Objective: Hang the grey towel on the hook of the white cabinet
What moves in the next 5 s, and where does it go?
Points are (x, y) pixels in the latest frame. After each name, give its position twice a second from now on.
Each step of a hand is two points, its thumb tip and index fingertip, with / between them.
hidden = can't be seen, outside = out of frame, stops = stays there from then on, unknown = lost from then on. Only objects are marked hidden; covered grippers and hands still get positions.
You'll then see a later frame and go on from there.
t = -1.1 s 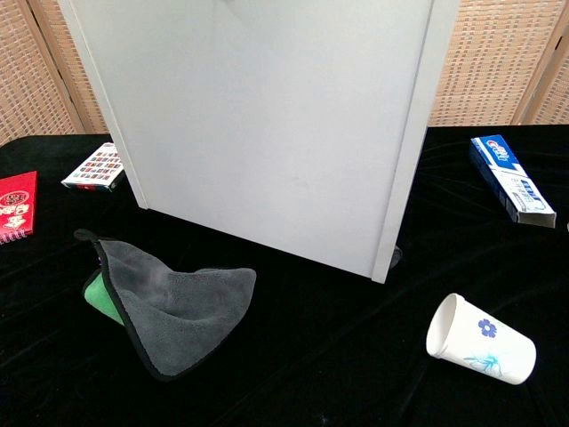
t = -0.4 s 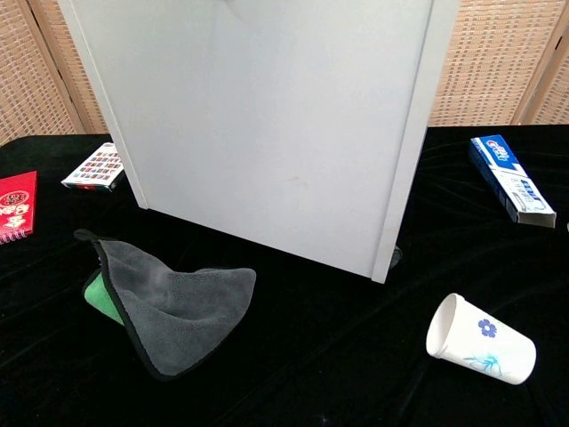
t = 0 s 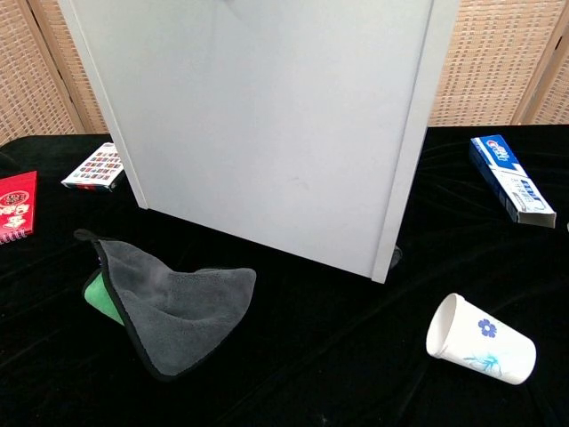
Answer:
grey and green towel: (171, 307) (171, 307) (171, 307) (174, 300) (178, 276) (182, 223) (215, 195) (243, 194) (244, 194) (227, 197) (181, 212)
five-fingered robot hand: outside (56, 285)/(111, 210) (92, 292)/(134, 246) (109, 259)/(137, 239) (124, 210)/(146, 198) (141, 123)/(164, 111) (181, 79)/(206, 64) (208, 72)/(234, 56) (208, 73)/(233, 57) (192, 84)/(216, 70) (134, 120)/(150, 77)

